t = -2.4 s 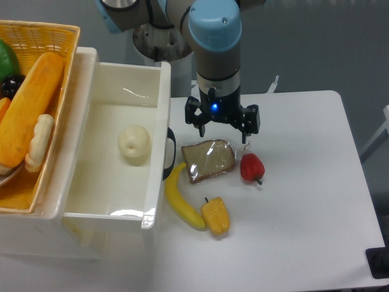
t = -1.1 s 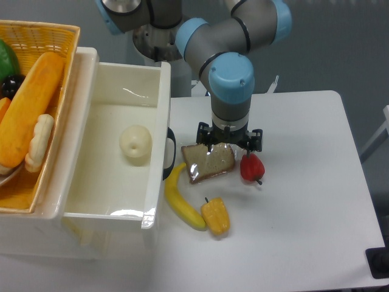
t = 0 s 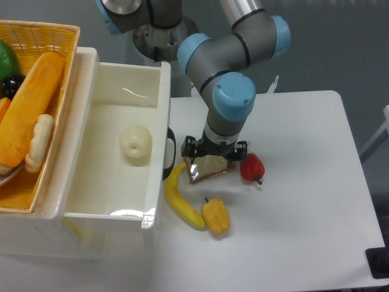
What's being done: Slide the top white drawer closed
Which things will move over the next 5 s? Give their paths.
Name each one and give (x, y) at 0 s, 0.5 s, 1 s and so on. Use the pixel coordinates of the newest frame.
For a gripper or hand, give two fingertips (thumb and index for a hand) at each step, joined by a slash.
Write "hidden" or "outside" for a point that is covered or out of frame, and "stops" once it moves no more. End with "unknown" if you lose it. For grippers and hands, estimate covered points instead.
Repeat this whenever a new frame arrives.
white drawer with black handle: (117, 148) (117, 148) (114, 148) (100, 147) (87, 147) (74, 146) (66, 146) (60, 146) (55, 145) stops
white pear: (135, 142) (135, 142) (132, 142) (121, 141) (109, 140) (97, 139) (92, 139) hidden hidden hidden hidden
gripper: (226, 164)/(193, 161) (221, 167)/(188, 163) (217, 168)/(183, 163) (207, 169)/(173, 163) (192, 166)/(157, 158) (180, 167)/(146, 158) (173, 167)/(139, 157) (166, 168)/(132, 158) (164, 169)/(130, 158) (161, 169)/(127, 157) (179, 169)/(144, 159)

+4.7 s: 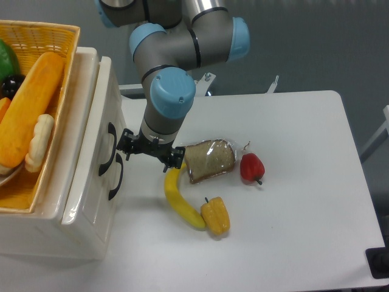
white drawer with black handle: (54, 145) (54, 145) (54, 145) (54, 145) (56, 145) (62, 146) (75, 146) (99, 147) (101, 147) (101, 147) (95, 147)
white pear: hidden hidden hidden hidden hidden hidden hidden (119, 141) (113, 136) (121, 137) (158, 156)
human hand: outside outside outside outside (94, 203)/(97, 176) (105, 181)/(109, 155) (107, 161)/(114, 140) (97, 145)/(110, 129) (92, 134)/(108, 121) (106, 132)/(124, 122) (156, 156)/(178, 149)
gripper: (162, 168)/(128, 157) (197, 166)/(162, 158) (248, 147)/(212, 146) (299, 106)/(264, 109) (339, 53)/(305, 53) (357, 7)/(324, 6) outside outside outside stops

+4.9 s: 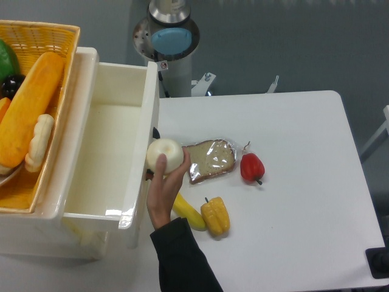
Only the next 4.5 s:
white drawer with black handle: (101, 147) (72, 146) (58, 146) stops
white pear: (165, 156) (133, 157) (160, 169) (156, 184) (221, 198) (210, 200) (212, 193) (228, 193) (228, 197) (227, 200)
yellow bell pepper: (216, 217) (216, 217) (216, 217) (216, 217) (216, 217) (216, 217) (242, 212) (256, 209) stops
human hand: (162, 155)/(185, 149) (134, 158)/(154, 149) (146, 175)/(176, 155) (144, 190)/(166, 169) (207, 199)/(232, 185) (199, 208)/(215, 184) (203, 206)/(208, 176) outside outside outside

